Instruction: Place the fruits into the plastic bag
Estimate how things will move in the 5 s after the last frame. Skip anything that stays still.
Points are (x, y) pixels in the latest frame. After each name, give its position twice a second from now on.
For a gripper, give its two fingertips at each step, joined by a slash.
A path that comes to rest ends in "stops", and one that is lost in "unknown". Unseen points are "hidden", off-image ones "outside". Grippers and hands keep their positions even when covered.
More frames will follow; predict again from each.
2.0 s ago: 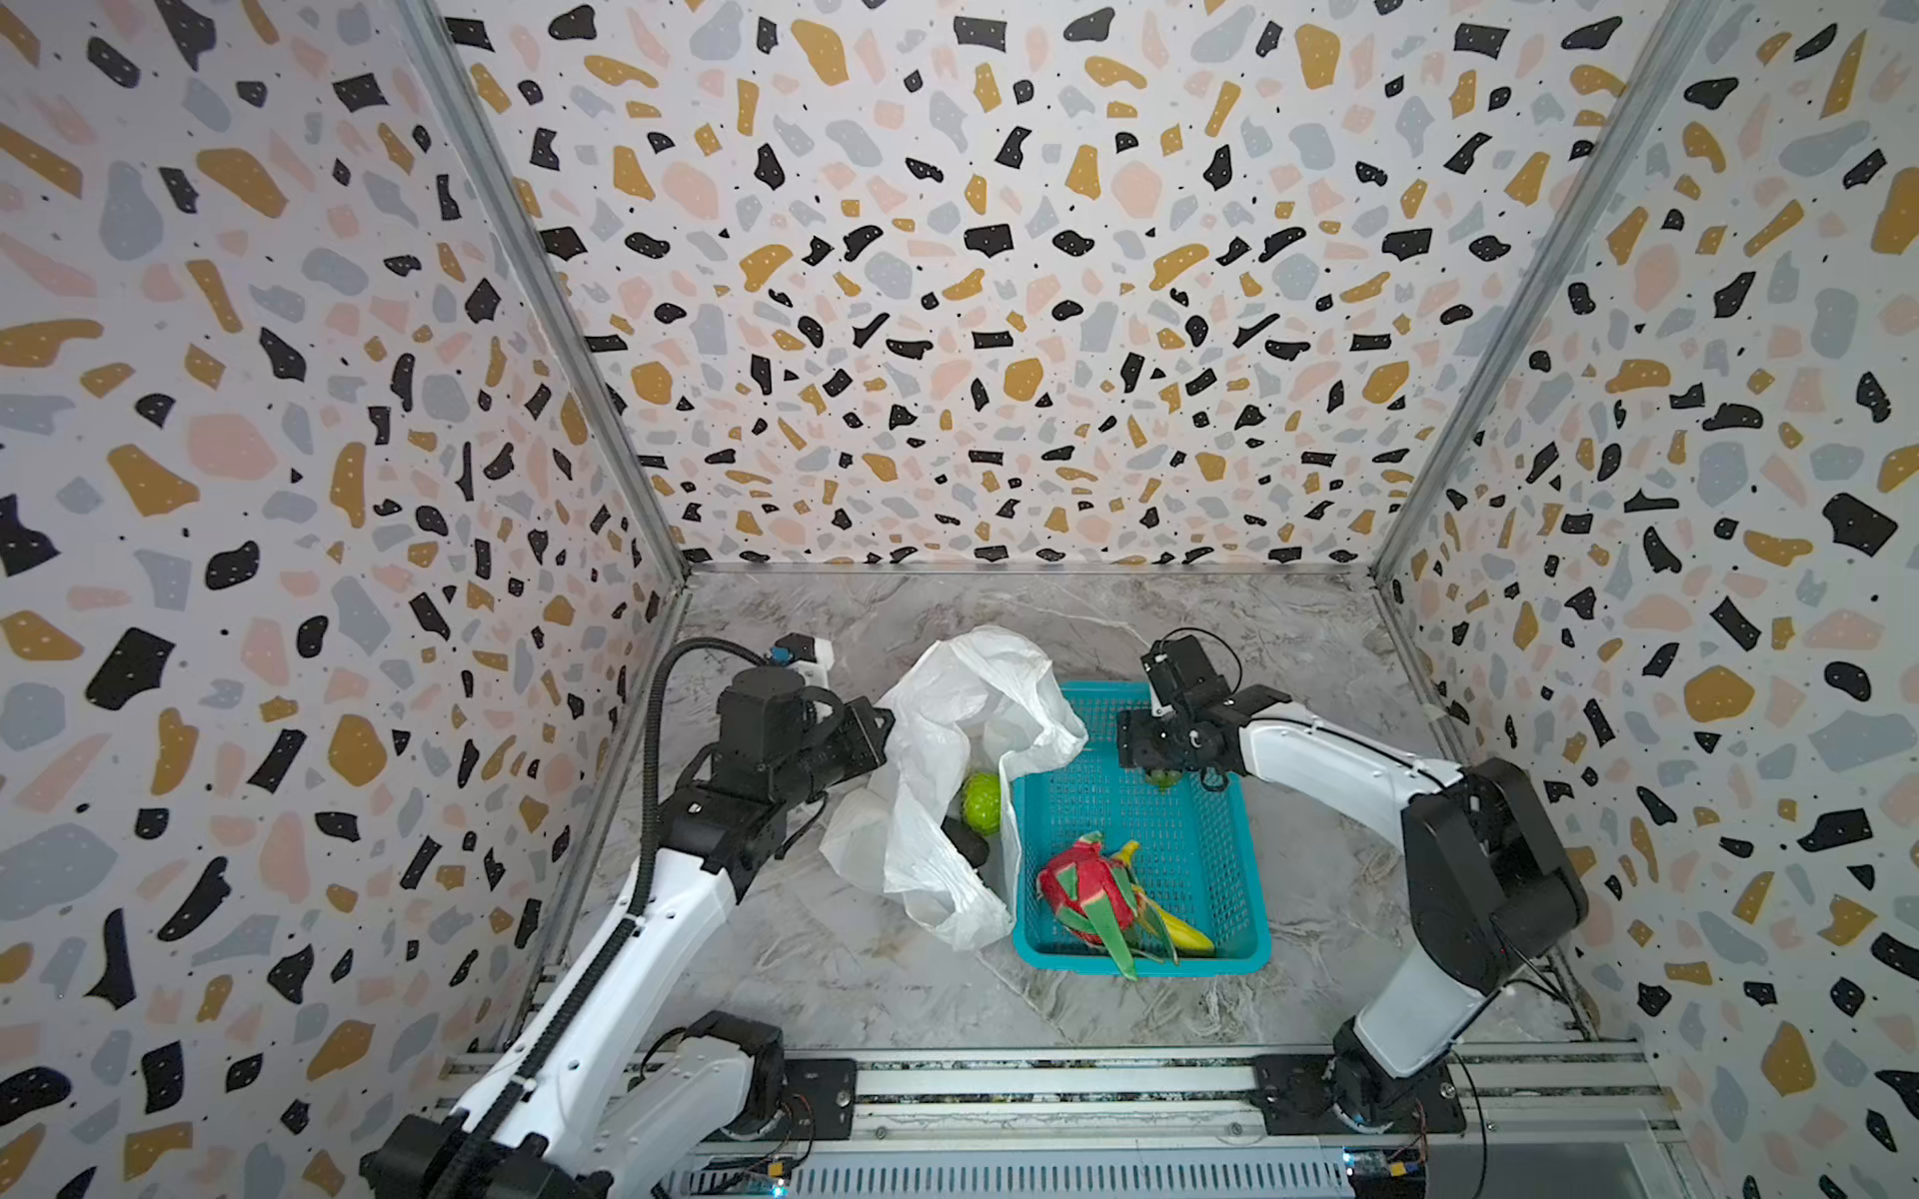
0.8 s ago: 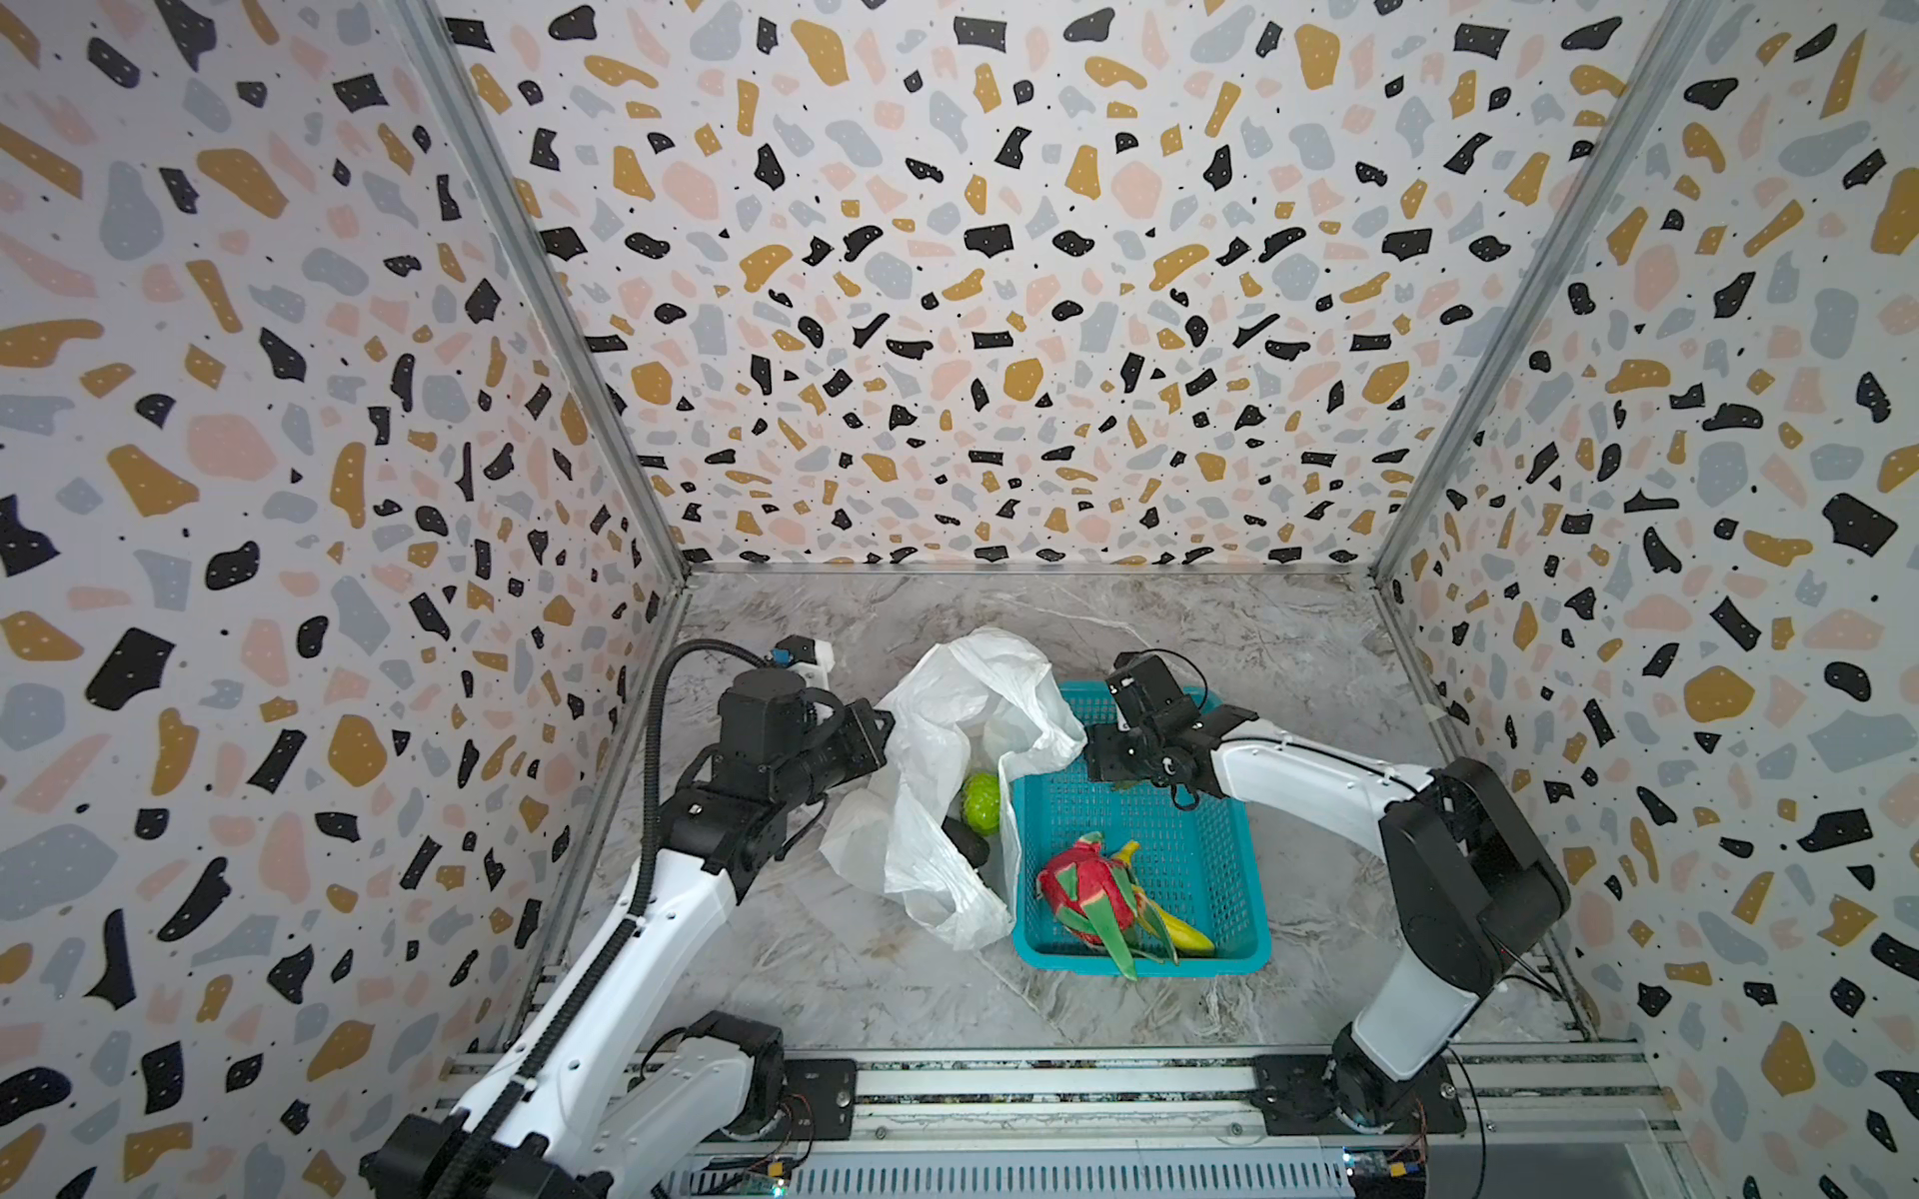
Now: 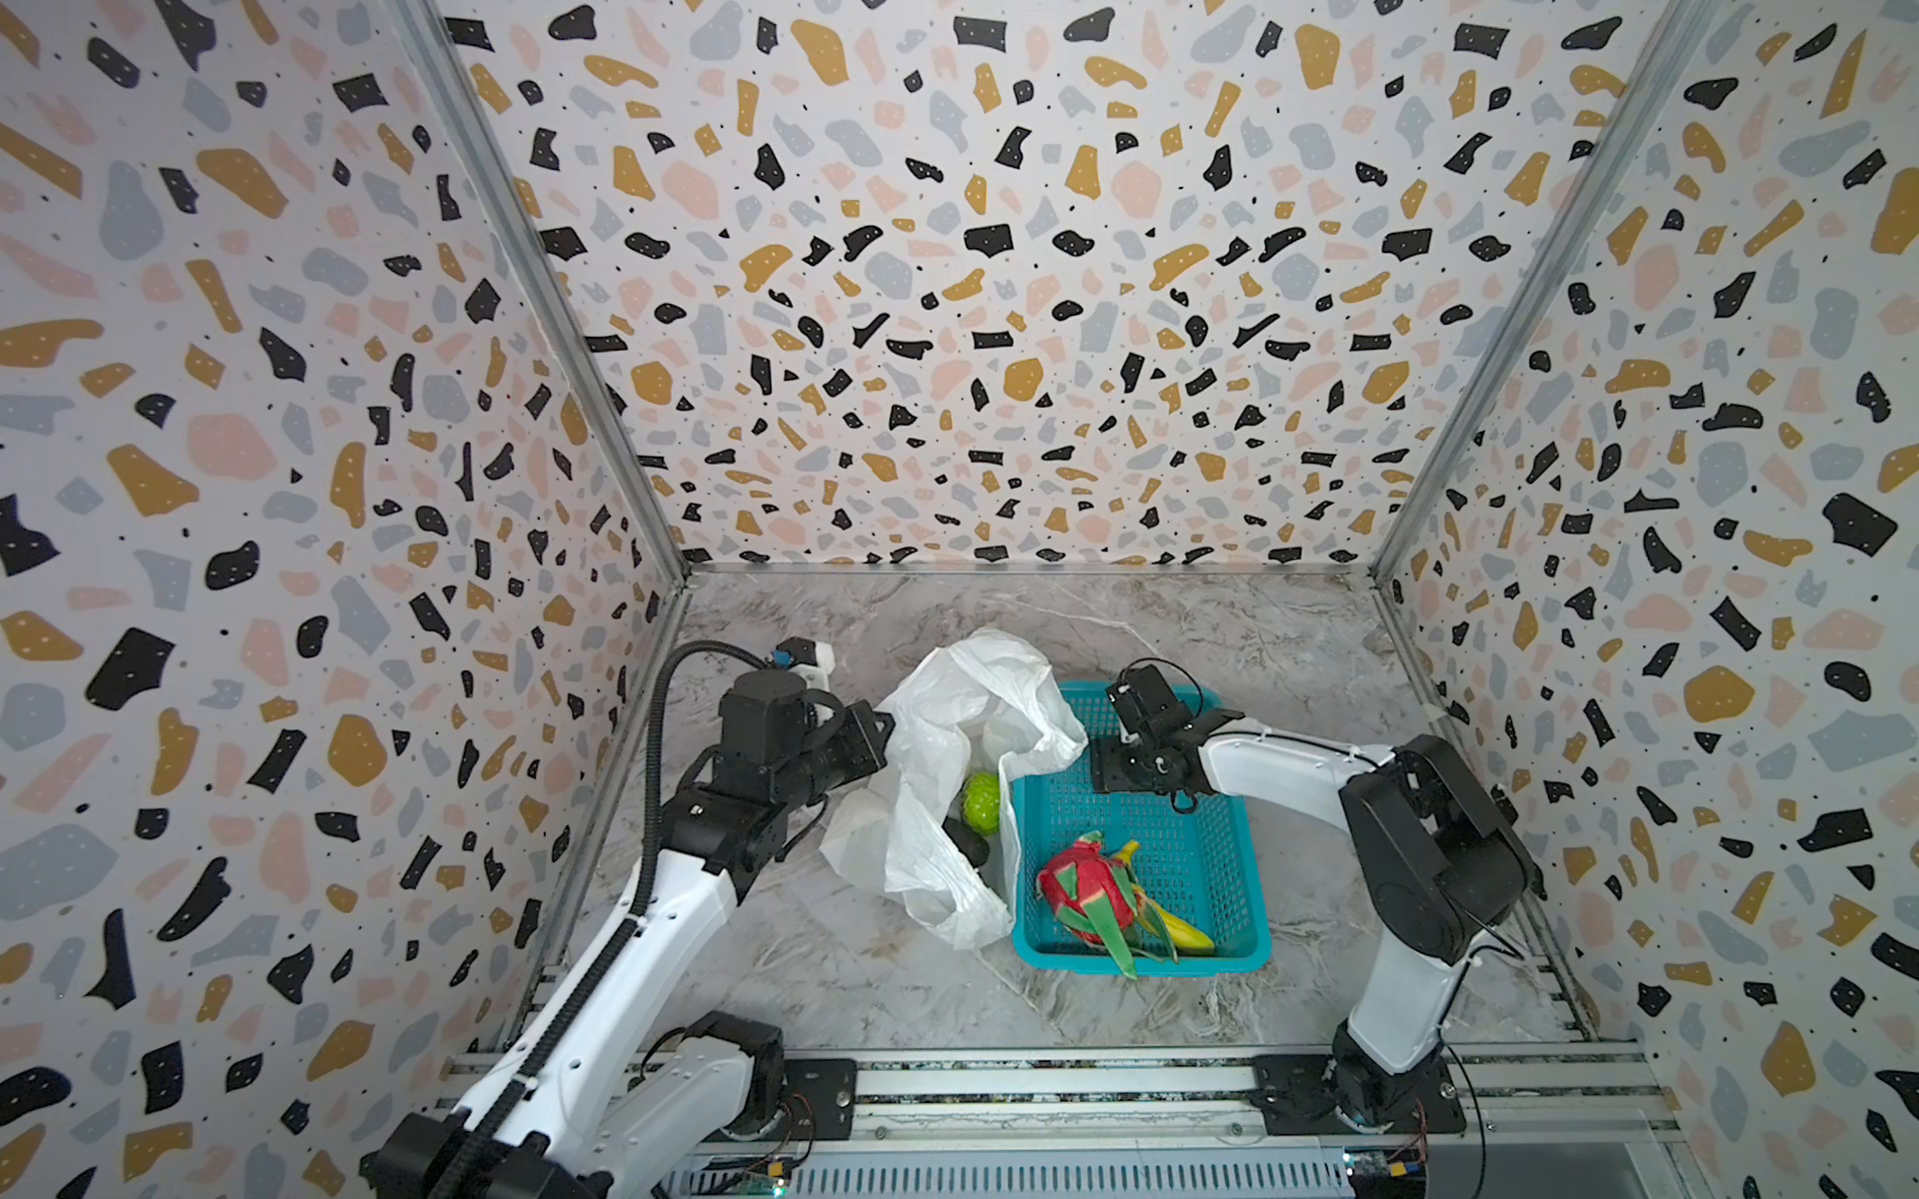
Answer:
dark brown round fruit: hidden (1127, 698) (1013, 707) (978, 713) (982, 728) (983, 748) stops
red dragon fruit: (1091, 893) (1091, 893) (1091, 893) (1091, 893) (1091, 893) (1091, 893) (1091, 893) (1091, 893) (1088, 892) (1086, 879) (1150, 758)
right gripper: (1091, 752)/(1094, 788) (1109, 728)/(1128, 722) (1004, 734)/(1037, 700) (971, 736)/(1001, 704) (977, 761)/(1003, 719) (980, 798)/(1004, 739) (1072, 841)/(1110, 796) (1083, 893)/(1125, 863) (1064, 913)/(1092, 860) (1062, 903)/(1097, 860) (1112, 790)/(1167, 762)

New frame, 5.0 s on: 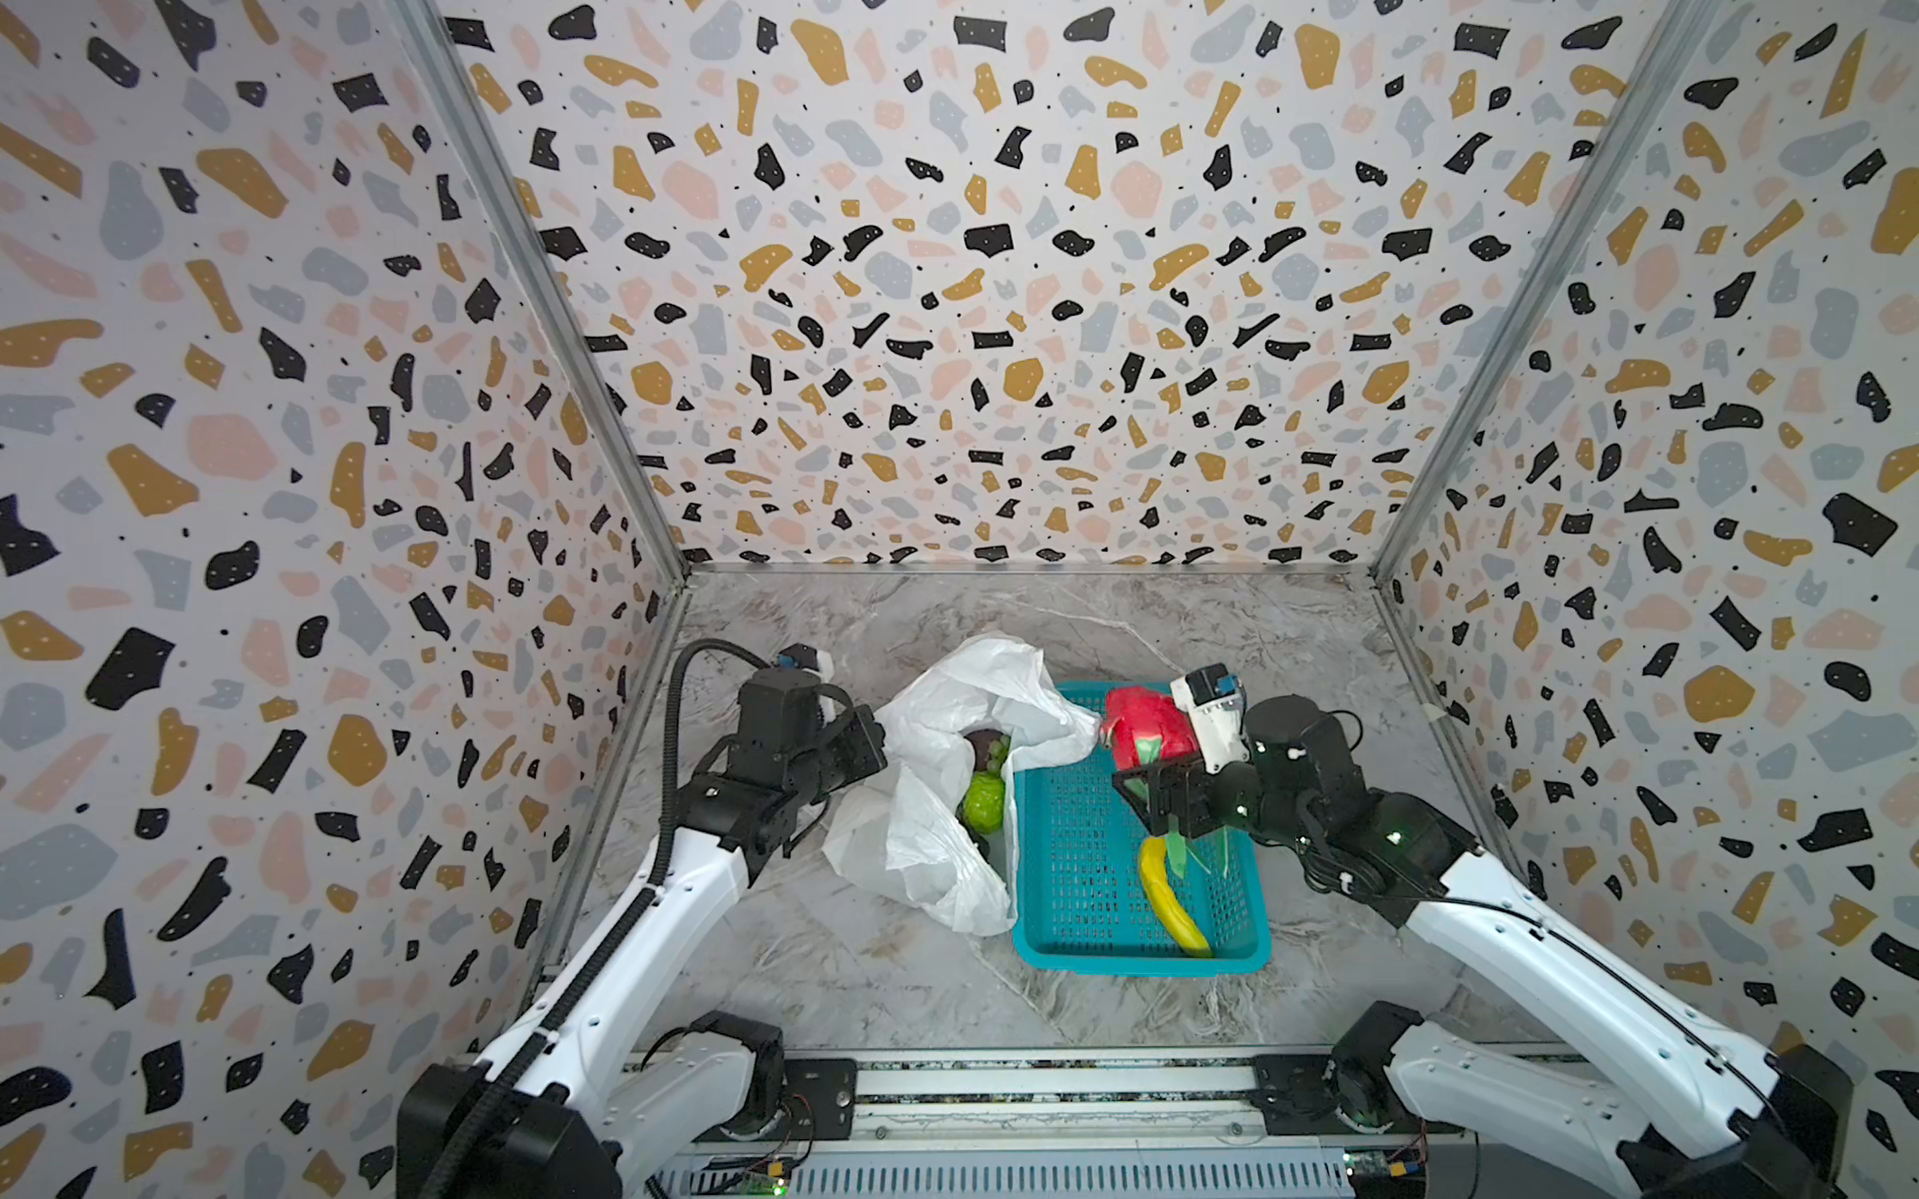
red dragon fruit: (1154, 749) (1040, 753) (968, 749) (959, 734) (941, 740) hidden hidden hidden hidden hidden hidden
yellow banana: (1163, 896) (1163, 896) (1163, 896) (1163, 896) (1163, 896) (1163, 896) (1163, 896) (1169, 898) (1159, 890) (1097, 864) (996, 805)
left gripper: (882, 725)/(882, 737) (878, 714)/(878, 726) (878, 703)/(877, 715) (884, 692)/(882, 704) (877, 686)/(875, 698) stops
right gripper: (1116, 782)/(1172, 755) (1011, 792)/(1064, 761) (942, 790)/(993, 758) (930, 770)/(980, 740) (905, 774)/(954, 746) (910, 784)/(946, 745) (1015, 802)/(1056, 748) (1123, 852)/(1172, 832) (1138, 895)/(1172, 883) (1084, 876)/(1112, 858) (982, 822)/(1013, 799)

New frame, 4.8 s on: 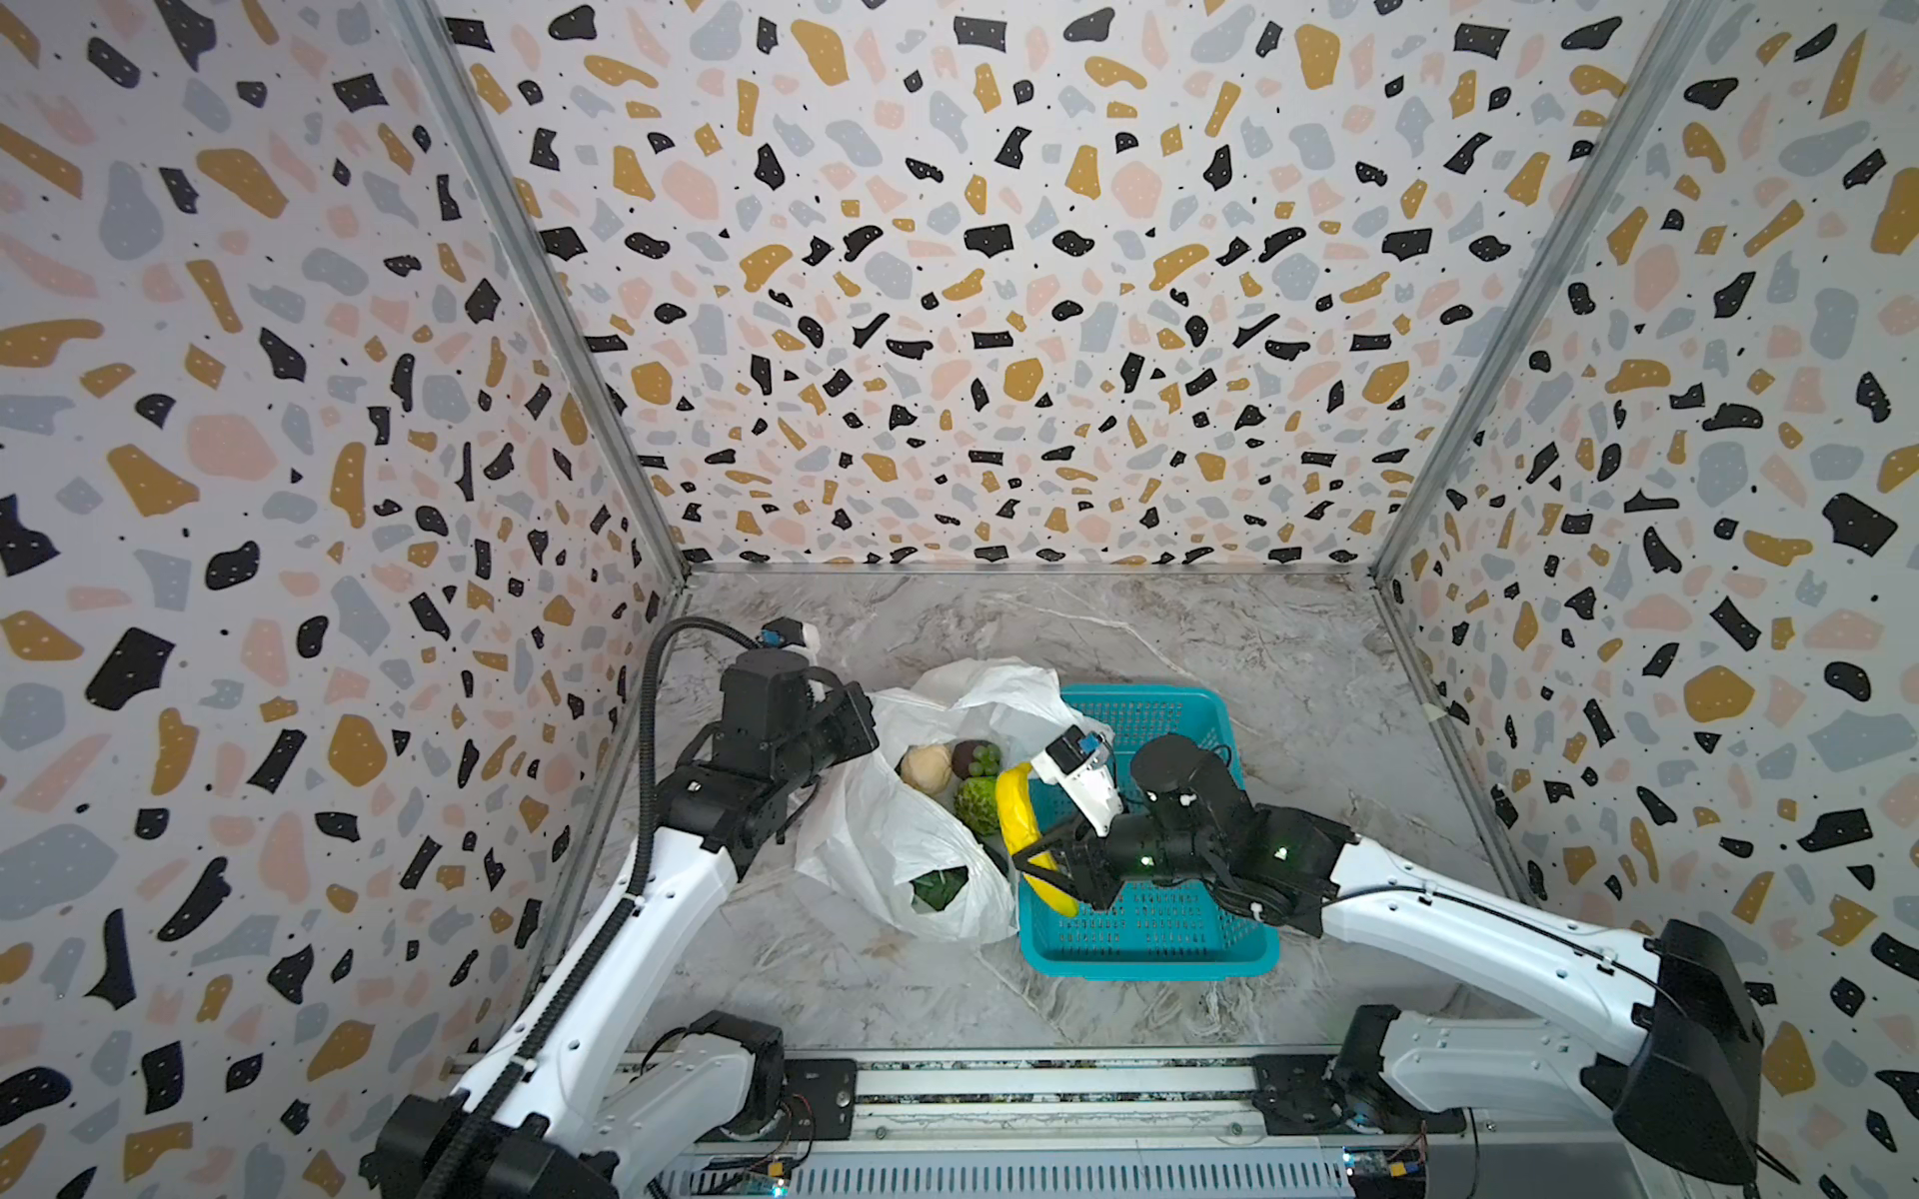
yellow banana: (1026, 839) (950, 752) (931, 757) (912, 761) (912, 761) hidden hidden hidden hidden hidden hidden
white plastic bag: (930, 797) (926, 800) (928, 800) (930, 800) (919, 789) (914, 761) (942, 744) stops
left gripper: (869, 698)/(869, 710) (869, 698)/(869, 710) (869, 698)/(869, 710) (869, 698)/(869, 710) (867, 702)/(868, 714) (868, 706)/(870, 718) (879, 702)/(880, 714) (826, 658)/(836, 692) (678, 770)/(712, 806) (669, 792)/(724, 792) (686, 776)/(767, 749)
right gripper: (1013, 860)/(1043, 836) (936, 764)/(969, 743) (949, 836)/(990, 802) (963, 908)/(1011, 860) (959, 814)/(985, 791) (978, 680)/(992, 671) (1082, 685)/(1097, 676) (1223, 713)/(1236, 680) (1263, 796)/(1280, 760) (1253, 795)/(1267, 751) (1246, 784)/(1256, 736)

